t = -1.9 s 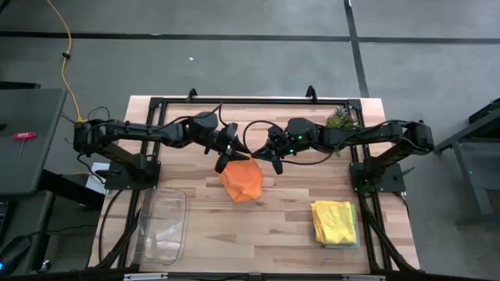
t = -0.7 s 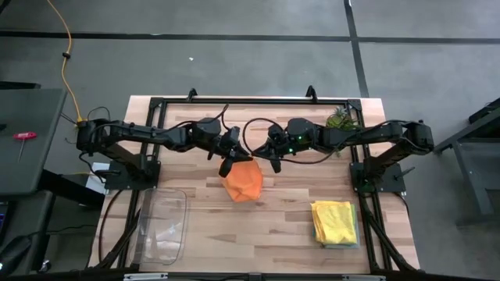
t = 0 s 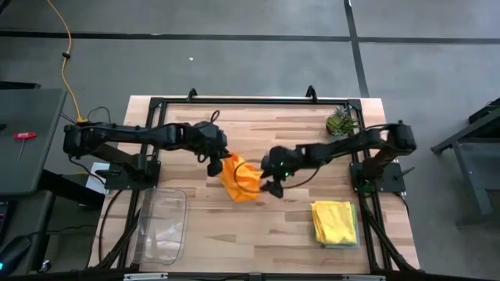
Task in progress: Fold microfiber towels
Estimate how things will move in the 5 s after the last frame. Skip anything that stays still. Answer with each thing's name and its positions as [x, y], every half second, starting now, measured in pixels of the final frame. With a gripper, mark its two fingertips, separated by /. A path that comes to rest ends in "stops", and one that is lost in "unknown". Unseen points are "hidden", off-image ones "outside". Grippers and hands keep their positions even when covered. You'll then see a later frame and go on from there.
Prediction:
orange microfiber towel: [241, 178] [240, 177] [238, 174] [237, 167] [236, 161] [235, 119] [241, 111] [242, 130] [242, 149] [244, 156] [243, 151]
robot's left gripper: [231, 156]/[231, 156] [227, 152]/[227, 152] [227, 152]/[227, 152] [227, 152]/[227, 152] [228, 144]/[228, 144] [214, 85]/[214, 85] [216, 85]/[216, 85] [224, 139]/[224, 139] [217, 177]/[217, 177] [213, 175]/[213, 175] [211, 146]/[211, 146]
robot's right gripper: [261, 189]/[261, 179] [261, 201]/[261, 192] [251, 200]/[251, 192] [252, 197]/[252, 193] [254, 188]/[254, 187] [277, 124]/[277, 124] [279, 113]/[279, 113] [282, 148]/[282, 148] [285, 186]/[285, 186] [279, 174]/[279, 174] [282, 143]/[282, 143]

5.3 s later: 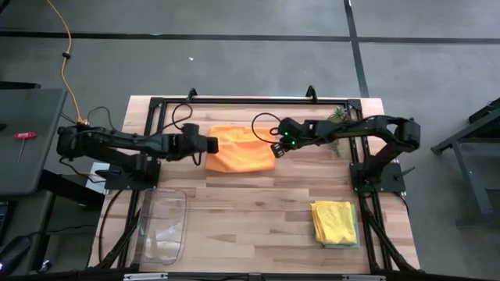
robot's left gripper: [208, 138]/[208, 138] [215, 131]/[215, 131] [216, 135]/[216, 135] [216, 135]/[216, 135] [216, 135]/[216, 135] [216, 135]/[216, 135] [216, 135]/[216, 135] [211, 126]/[211, 126] [214, 126]/[214, 126] [212, 125]/[213, 125] [203, 114]/[208, 116]
robot's right gripper: [281, 145]/[281, 145] [271, 143]/[271, 143] [269, 140]/[273, 139] [262, 141]/[269, 140] [257, 141]/[264, 141] [256, 138]/[260, 139] [258, 136]/[258, 136] [270, 132]/[270, 132] [273, 131]/[273, 131] [273, 131]/[274, 131] [272, 124]/[280, 124]

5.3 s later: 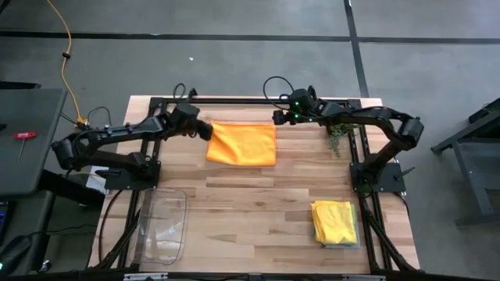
robot's left gripper: [203, 122]/[209, 124] [211, 147]/[211, 147] [211, 151]/[211, 151] [209, 151]/[209, 151] [202, 153]/[202, 153] [202, 152]/[202, 152] [198, 154]/[198, 154] [190, 160]/[190, 160] [206, 151]/[206, 151] [206, 157]/[206, 157] [201, 152]/[201, 152]
robot's right gripper: [273, 119]/[281, 119] [271, 122]/[280, 121] [264, 143]/[271, 141] [268, 151]/[269, 151] [274, 151]/[274, 151] [262, 150]/[262, 150] [261, 154]/[261, 154] stops

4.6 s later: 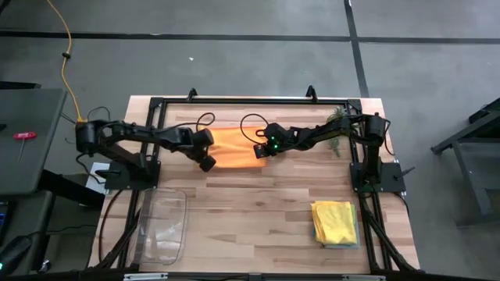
orange microfiber towel: [234, 148] [236, 147] [237, 146] [237, 146] [237, 146] [248, 148] [262, 150] [276, 152] [279, 151] [273, 151] [269, 151]
robot's left gripper: [203, 157]/[203, 157] [201, 151]/[201, 151] [215, 134]/[215, 134] [210, 122]/[210, 122] stops
robot's right gripper: [261, 155]/[261, 155] [261, 153]/[261, 153] [262, 136]/[262, 136] [265, 139]/[273, 136] [263, 144]/[273, 142] [263, 146]/[270, 145] [272, 152]/[272, 152] [302, 151]/[302, 151] [299, 146]/[299, 146] [280, 146]/[280, 146] [266, 149]/[266, 149]

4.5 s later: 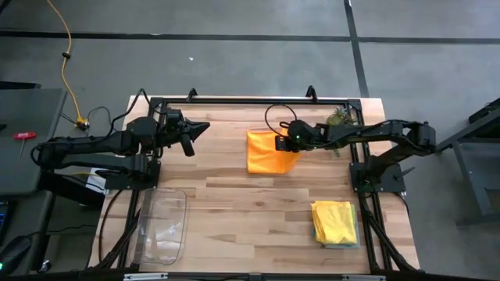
orange microfiber towel: [273, 151] [269, 151] [266, 152] [263, 152] [262, 152] [262, 152] [262, 152] [262, 152] [263, 152] [266, 157] [271, 168]
robot's right gripper: [280, 146]/[280, 146] [266, 149]/[266, 149] [263, 151]/[263, 151] [252, 145]/[256, 148] [252, 135]/[256, 136] [280, 152]/[288, 152] [278, 153]/[286, 152] [273, 153]/[282, 151] [272, 159]/[280, 158] [278, 162]/[278, 162] [294, 173]/[294, 173]

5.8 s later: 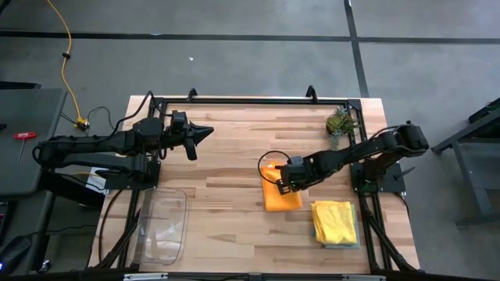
orange microfiber towel: [280, 187] [282, 199] [300, 217] [322, 225] [338, 227] [355, 235] [351, 236] [347, 234] [337, 230] stops
robot's right gripper: [292, 187]/[292, 187] [287, 195]/[287, 195] [301, 209]/[301, 209] [328, 218]/[328, 218] [356, 223]/[356, 223] [364, 232]/[364, 232] [352, 223]/[352, 223] [364, 226]/[364, 226] [346, 215]/[346, 215] [338, 214]/[338, 213] [341, 212]/[341, 206]

